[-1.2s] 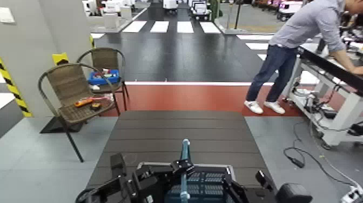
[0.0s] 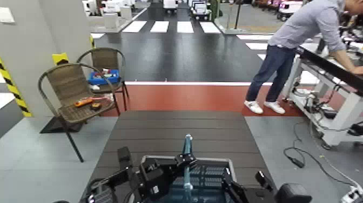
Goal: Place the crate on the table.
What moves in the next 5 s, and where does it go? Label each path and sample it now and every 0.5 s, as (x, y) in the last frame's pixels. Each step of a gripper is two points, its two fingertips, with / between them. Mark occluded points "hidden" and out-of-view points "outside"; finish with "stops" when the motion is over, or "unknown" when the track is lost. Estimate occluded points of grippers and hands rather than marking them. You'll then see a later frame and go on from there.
blue plastic crate with handle: (187, 190) (190, 182) (192, 174) (193, 171) (194, 169) (195, 169) (194, 171) stops
robot's left gripper: (193, 161)/(192, 159) (196, 152)/(196, 151) (200, 143)/(200, 142) (202, 137)/(202, 135) (202, 135)/(202, 133) (201, 135)/(201, 133) (201, 139)/(201, 137) (200, 142)/(200, 134) (187, 147)/(189, 128) (158, 133)/(168, 119) (130, 127)/(149, 118)

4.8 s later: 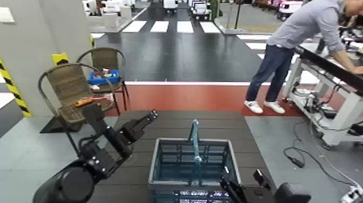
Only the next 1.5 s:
robot's left gripper: (138, 124)/(154, 113) (123, 139)/(146, 133) (96, 159)/(129, 158) (84, 178)/(120, 178)

